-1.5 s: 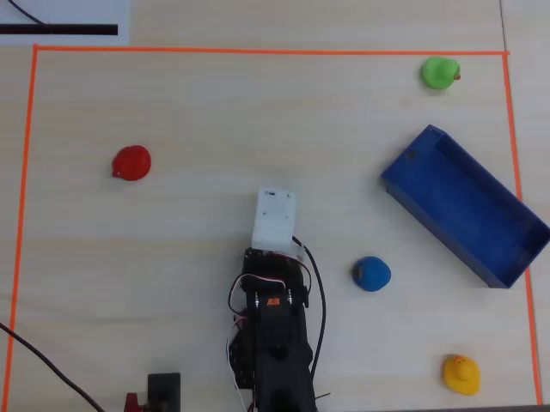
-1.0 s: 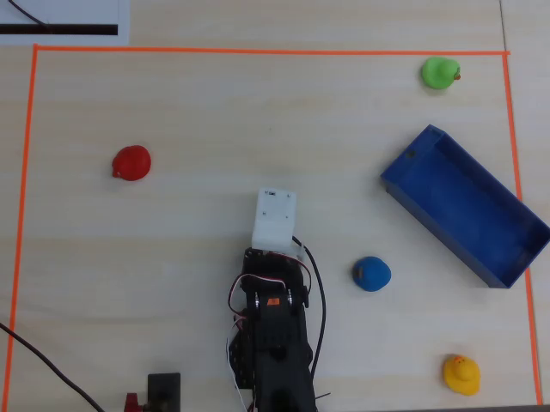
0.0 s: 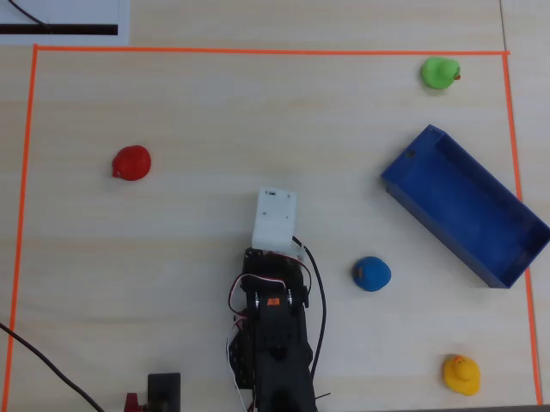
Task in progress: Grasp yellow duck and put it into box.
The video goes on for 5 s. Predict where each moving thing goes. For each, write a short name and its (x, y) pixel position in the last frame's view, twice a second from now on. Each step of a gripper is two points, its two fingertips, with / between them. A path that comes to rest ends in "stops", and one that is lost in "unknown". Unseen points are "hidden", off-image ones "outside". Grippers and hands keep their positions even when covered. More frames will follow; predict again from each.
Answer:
gripper: (268, 254)/(260, 252) (268, 254)/(268, 254) (283, 193)/(283, 193) (419, 133)/(419, 133) (546, 308)/(546, 308) (483, 395)/(485, 391) outside/(471, 392) (461, 399)/(474, 356) (458, 398)/(470, 355) (436, 402)/(446, 358) (450, 391)/(459, 348)

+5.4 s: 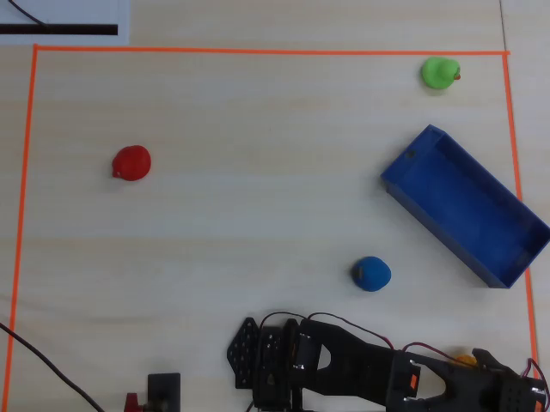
yellow rubber duck: (466, 373) hidden hidden hidden (483, 201) (476, 194) stops
gripper: (464, 391)/(471, 355) (468, 388)/(470, 380) (528, 324)/(530, 316) (501, 234)/(501, 226) (492, 206)/(491, 200) (492, 204)/(487, 175) (515, 186)/(515, 185) (363, 157)/(363, 157) (265, 240)/(265, 240) (265, 253)/(265, 253) (271, 257)/(271, 257)

